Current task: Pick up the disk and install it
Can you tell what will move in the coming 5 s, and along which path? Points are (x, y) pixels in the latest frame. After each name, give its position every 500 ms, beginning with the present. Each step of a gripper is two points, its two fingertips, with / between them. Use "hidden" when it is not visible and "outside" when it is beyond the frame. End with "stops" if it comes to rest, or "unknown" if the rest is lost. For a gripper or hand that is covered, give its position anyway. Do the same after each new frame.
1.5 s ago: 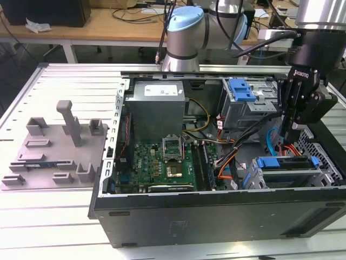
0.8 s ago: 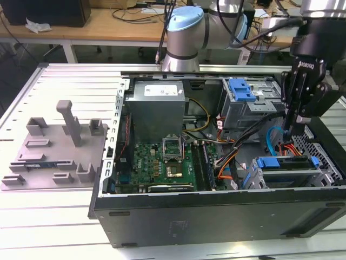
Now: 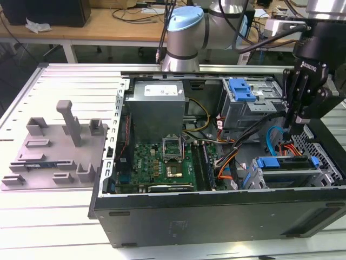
gripper: (288, 128)/(293, 134) (289, 131)/(294, 137) (287, 133)/(292, 139) (286, 135)/(290, 141) (285, 133)/(290, 139) (286, 132)/(290, 138) (287, 134)/(291, 140) (289, 138)/(290, 140) stops

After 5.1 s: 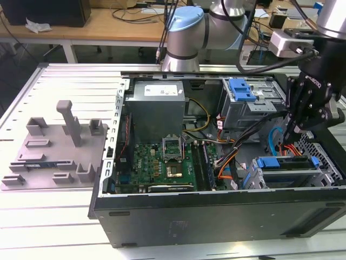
gripper: (290, 139)/(291, 141) (294, 146)/(295, 148) (294, 148)/(295, 151) (294, 151)/(295, 153) stops

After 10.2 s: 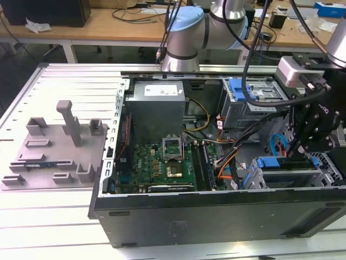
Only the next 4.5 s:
gripper: (293, 155)/(294, 158) (292, 156)/(294, 158) (292, 157)/(293, 159) (291, 157)/(293, 160) (290, 155)/(294, 161) (293, 151)/(297, 156) (297, 142)/(301, 148) (303, 135)/(303, 135) (304, 130)/(304, 130) (304, 130)/(304, 130)

